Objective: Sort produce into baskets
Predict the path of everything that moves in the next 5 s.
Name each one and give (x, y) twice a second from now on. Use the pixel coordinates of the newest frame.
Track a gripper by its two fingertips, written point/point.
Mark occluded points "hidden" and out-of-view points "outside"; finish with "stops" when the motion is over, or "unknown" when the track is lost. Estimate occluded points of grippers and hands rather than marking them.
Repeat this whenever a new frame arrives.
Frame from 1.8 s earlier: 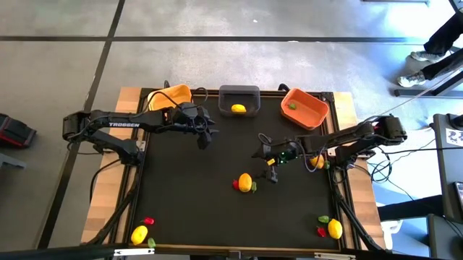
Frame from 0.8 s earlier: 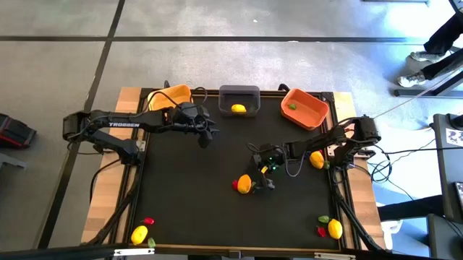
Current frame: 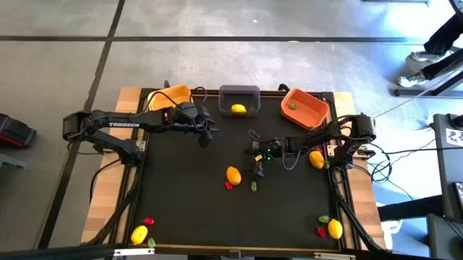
left gripper: (216, 122)/(220, 130) (220, 134)/(221, 142) (224, 147)/(224, 157) (233, 161)/(231, 171) (237, 164)/(235, 174) (237, 161)/(236, 173) (237, 160)/(236, 174) (237, 163)/(234, 178) (236, 164)/(233, 178) (238, 165)/(235, 180) (240, 167)/(237, 181)

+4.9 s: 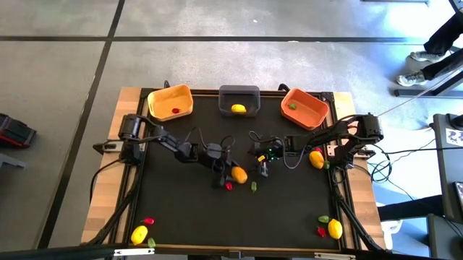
orange-yellow mango: (239, 175) (240, 175) (239, 173) (239, 154) (235, 126) (232, 100) (229, 96) (228, 101) (228, 102) stops
left gripper: (240, 167)/(237, 181) (239, 169)/(237, 179) (238, 166)/(237, 177) (237, 147)/(235, 158) (232, 120)/(233, 131) (227, 95)/(231, 105) (225, 91)/(229, 102) (225, 97)/(230, 106) (224, 97)/(230, 108) (222, 96)/(229, 110) (210, 95)/(217, 108)
right gripper: (247, 152)/(247, 172) (248, 152)/(247, 171) (248, 149)/(247, 168) (249, 148)/(248, 166) (249, 144)/(247, 162) (245, 149)/(245, 153) stops

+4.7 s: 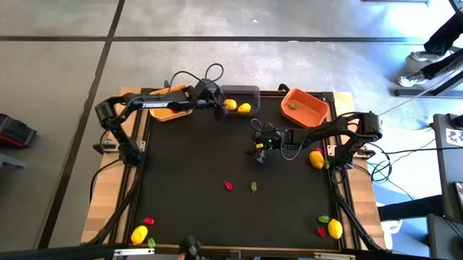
left gripper: (221, 96)/(229, 110) (202, 94)/(210, 106) (186, 92)/(194, 103) (182, 92)/(190, 103) (178, 92)/(185, 102) (184, 103)/(190, 113) (197, 120)/(200, 132) (211, 138)/(211, 150) (221, 156)/(219, 169) (228, 173)/(225, 186) (230, 179)/(226, 189)

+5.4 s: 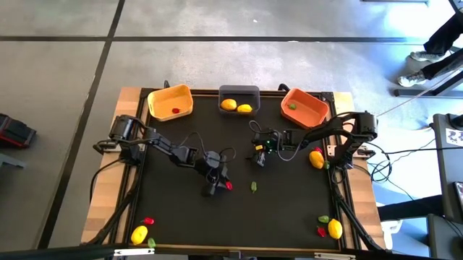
small red pepper: (229, 186) (228, 180) (226, 170) (216, 144) (202, 117) (188, 101) (179, 93) (178, 97) (178, 102) stops
left gripper: (229, 181)/(226, 188) (229, 176)/(226, 182) (226, 167)/(224, 172) (215, 141)/(214, 146) (200, 115)/(201, 120) (186, 98)/(188, 104) (177, 91)/(180, 96) (176, 95)/(180, 100) (175, 99)/(180, 104) (180, 98)/(185, 104) (193, 113)/(196, 119)

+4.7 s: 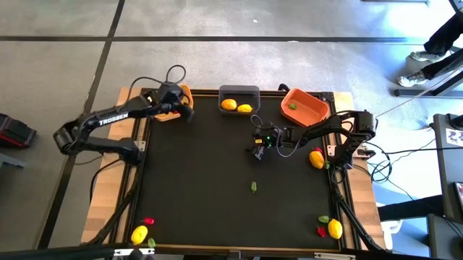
small green pepper: (254, 186) (254, 186) (254, 186) (254, 186) (253, 185) (253, 184) (260, 174) (272, 138) (285, 116) (295, 102) hidden
left gripper: (183, 97)/(188, 104) (200, 123)/(201, 129) (206, 138)/(205, 144) (211, 147)/(209, 153) (213, 150)/(212, 155) (213, 150)/(212, 155) (217, 149)/(215, 152) (219, 149)/(217, 151) stops
right gripper: (245, 149)/(245, 151) (244, 160)/(245, 162) (247, 168)/(251, 180) (249, 175)/(254, 189) (251, 179)/(255, 189) (252, 181)/(255, 187) (258, 171)/(261, 178) (272, 135)/(272, 143) (286, 113)/(284, 119) (297, 99)/(293, 104) (298, 99)/(293, 105)

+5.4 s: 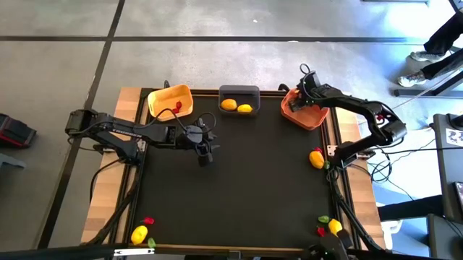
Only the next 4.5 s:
orange-yellow mango: (317, 160) (317, 160) (317, 160) (317, 160) (317, 160) (317, 160) (317, 160) (316, 160) (316, 161) (306, 151)
right gripper: (300, 99)/(294, 106) (294, 99)/(289, 109) (295, 115)/(290, 126) (301, 127)/(297, 137) (308, 138)/(304, 149) (316, 147)/(305, 157) (320, 151)/(308, 160) (320, 153)/(308, 161) (320, 155)/(309, 162) (311, 146)/(300, 153)

